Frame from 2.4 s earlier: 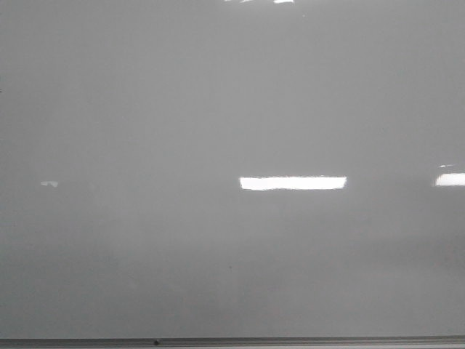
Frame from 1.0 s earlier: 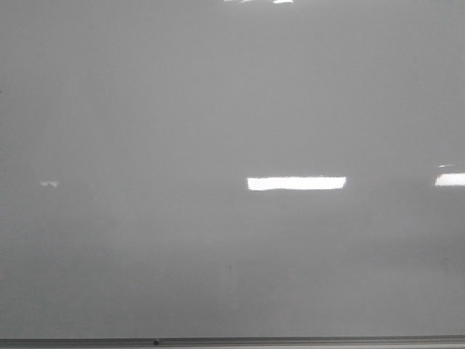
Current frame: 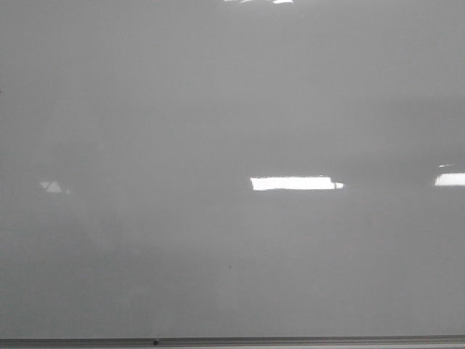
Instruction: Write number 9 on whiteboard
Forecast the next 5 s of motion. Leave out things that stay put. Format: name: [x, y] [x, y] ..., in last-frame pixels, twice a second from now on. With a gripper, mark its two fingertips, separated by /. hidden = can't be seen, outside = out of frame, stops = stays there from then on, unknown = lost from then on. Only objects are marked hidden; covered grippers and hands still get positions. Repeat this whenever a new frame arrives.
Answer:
black whiteboard marker with taped red piece: hidden hidden hidden hidden hidden hidden [102, 97] [147, 106] [160, 106] [163, 103] [187, 91]
robot's left gripper: outside outside outside outside outside outside [49, 199]/[55, 201] [133, 246]/[125, 258] [139, 246]/[131, 257] [144, 241]/[137, 252] [167, 205]/[146, 257]
robot's right gripper: outside outside outside outside outside outside outside outside/[421, 11] outside/[244, 39] [159, 66]/[194, 88] [169, 76]/[186, 86]

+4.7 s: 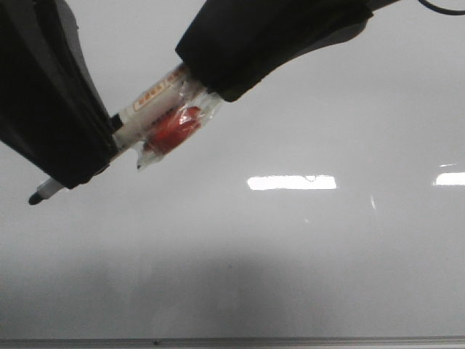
black whiteboard marker with taped red piece: [164, 102] [203, 83] [242, 64] [281, 45] [237, 94] [262, 68] [230, 127] [160, 50] [55, 16] [45, 10] [15, 10]
robot's left gripper: [148, 236]/[141, 248] [163, 190]/[147, 237] [68, 108]/[68, 108] [10, 153]/[10, 153] [10, 152]/[10, 152] [10, 152]/[10, 152] [22, 109]/[22, 109] [71, 95]/[50, 131] [83, 130]/[69, 163] [75, 147]/[69, 160] [8, 101]/[15, 102]
robot's right gripper: [165, 71]/[183, 82] [242, 71]/[254, 78] [351, 8]/[364, 15] [292, 30]/[304, 36] [255, 91]/[268, 95] [275, 64]/[288, 68] [239, 95]/[251, 97] outside outside outside outside

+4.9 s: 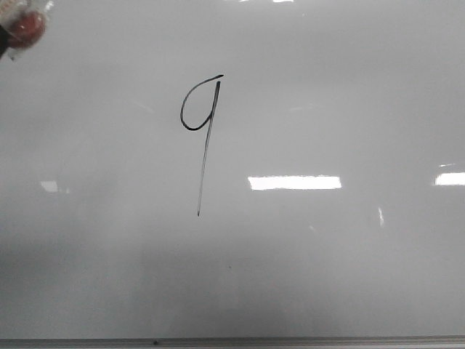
robot's left gripper: [31, 118]/[36, 121] outside outside outside outside outside outside outside outside outside outside

